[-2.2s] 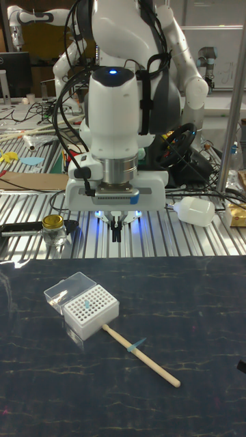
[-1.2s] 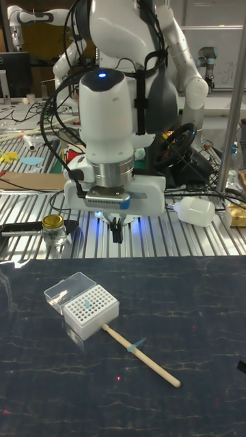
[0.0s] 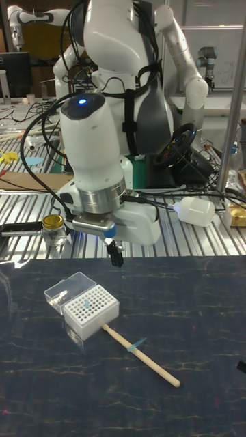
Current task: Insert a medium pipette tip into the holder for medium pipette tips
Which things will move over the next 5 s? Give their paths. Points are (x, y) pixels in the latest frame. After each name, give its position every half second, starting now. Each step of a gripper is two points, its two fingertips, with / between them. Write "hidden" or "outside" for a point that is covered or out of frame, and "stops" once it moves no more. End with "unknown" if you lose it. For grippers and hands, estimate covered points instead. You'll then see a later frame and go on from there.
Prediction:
black two-finger gripper: (116, 265)/(120, 266) (115, 267)/(120, 268) (115, 268)/(119, 269) (114, 268)/(119, 269) (114, 268)/(119, 270) (120, 282)/(125, 284) (126, 297)/(131, 298) (128, 306)/(133, 308) (128, 312)/(133, 314) (128, 319)/(133, 321) (127, 329)/(131, 331)

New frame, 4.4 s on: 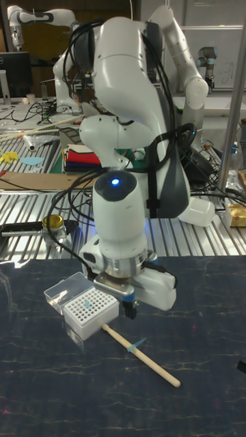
black two-finger gripper: (128, 317)/(133, 319) (127, 327)/(131, 329) (125, 337)/(130, 339) (125, 344)/(129, 346) (124, 347)/(129, 351) (122, 347)/(130, 353) (120, 347)/(131, 354) (119, 345)/(134, 355) stops

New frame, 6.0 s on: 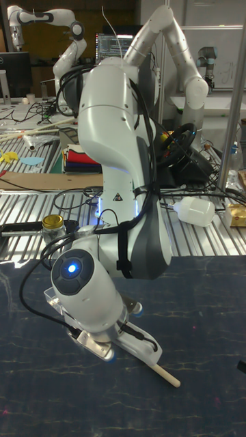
black two-finger gripper: (120, 345)/(135, 356) (120, 344)/(135, 355) (121, 344)/(136, 355) (121, 344)/(136, 355) (122, 344)/(135, 354) (123, 345)/(135, 354) (124, 345)/(134, 353) (125, 346)/(133, 353) (125, 347)/(133, 352) (126, 347)/(132, 352) (127, 341)/(132, 345)

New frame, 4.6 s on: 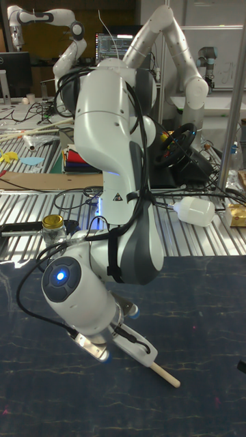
blue pipette tip: hidden hidden hidden hidden (123, 311) (105, 311) (98, 311) (92, 310) (90, 309) (88, 308) (86, 308)
black two-finger gripper: (126, 348)/(132, 352) (127, 339)/(132, 343) (127, 330)/(132, 334) (122, 323)/(128, 326) (114, 315)/(120, 318) (97, 315)/(104, 317) (92, 314)/(99, 316) (88, 313)/(95, 314) (86, 312)/(93, 313) (84, 311)/(91, 312) (83, 310)/(90, 311)

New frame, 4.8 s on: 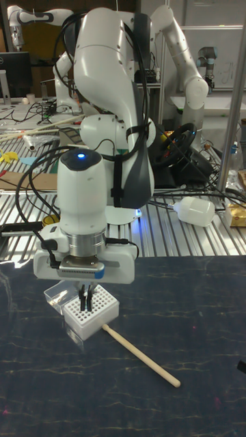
blue pipette tip: (86, 308) (87, 308) (87, 308) (87, 308) (87, 308) (84, 307) (80, 306) (76, 305) stops
black two-finger gripper: (83, 310)/(90, 311) (83, 310)/(90, 311) (84, 310)/(90, 311) (84, 310)/(91, 311) (84, 310)/(91, 311) (80, 309)/(87, 311) (76, 308)/(83, 310) (73, 308)/(79, 309) stops

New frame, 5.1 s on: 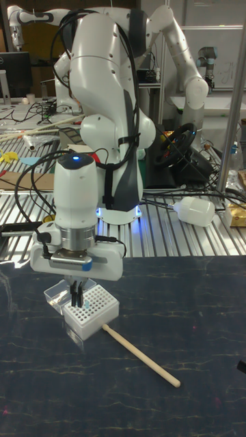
blue pipette tip: (77, 305) (79, 303) (81, 301) (82, 301) (82, 301) (83, 301) (83, 301) (84, 301) stops
white pipette tip holder with clear lid: (84, 306) (85, 305) (86, 304) (87, 304) stops
black two-finger gripper: (73, 306)/(80, 307) (75, 305)/(82, 306) (77, 303)/(84, 304) (79, 301)/(85, 302) (80, 300)/(86, 301) (81, 298)/(87, 299) (82, 297)/(88, 298) (83, 296)/(88, 297) (84, 294)/(89, 295) (85, 293)/(90, 294) (86, 291)/(91, 292)

